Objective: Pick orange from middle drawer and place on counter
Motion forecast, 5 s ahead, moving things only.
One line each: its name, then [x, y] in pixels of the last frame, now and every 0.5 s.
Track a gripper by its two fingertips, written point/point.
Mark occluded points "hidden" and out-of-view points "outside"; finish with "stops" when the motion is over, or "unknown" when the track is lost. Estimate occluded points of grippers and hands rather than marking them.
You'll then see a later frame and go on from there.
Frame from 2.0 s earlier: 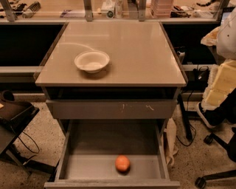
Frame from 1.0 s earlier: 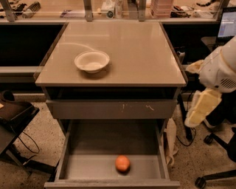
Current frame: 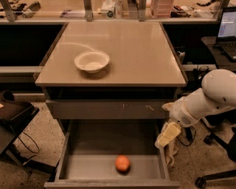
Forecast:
robot gripper: [158, 146]/[163, 107] [145, 151]/[154, 114] [124, 155]/[135, 124] [123, 161]/[133, 132] [116, 169]/[128, 141] [115, 169]/[128, 142] [116, 172]/[129, 145] [116, 173]/[128, 148] [115, 172]/[126, 150] [117, 168]/[125, 151] [118, 164]/[123, 151]

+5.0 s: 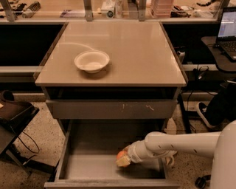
orange: [124, 159] [126, 154] [129, 150] [130, 147] [134, 132] [139, 107] [143, 77] [145, 72] [156, 59] [165, 48] [169, 42]
robot gripper: [118, 164]/[123, 151] [119, 160]/[124, 147] [120, 156]/[126, 143] [121, 153]/[127, 140] [124, 138]/[131, 125] [127, 112]/[135, 99] [129, 82]/[138, 69] [132, 77]/[141, 64] [143, 62]/[151, 51] [153, 50]/[161, 40] [156, 44]/[164, 35]

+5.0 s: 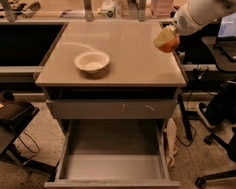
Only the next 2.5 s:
orange: [169, 42] [159, 46] [154, 52] [152, 59] [151, 61] [151, 62]
robot gripper: [156, 44]/[164, 35] [148, 48]/[155, 39] [143, 53]/[151, 46] [141, 60]/[148, 52] [140, 63]/[147, 54] [140, 64]/[148, 53]

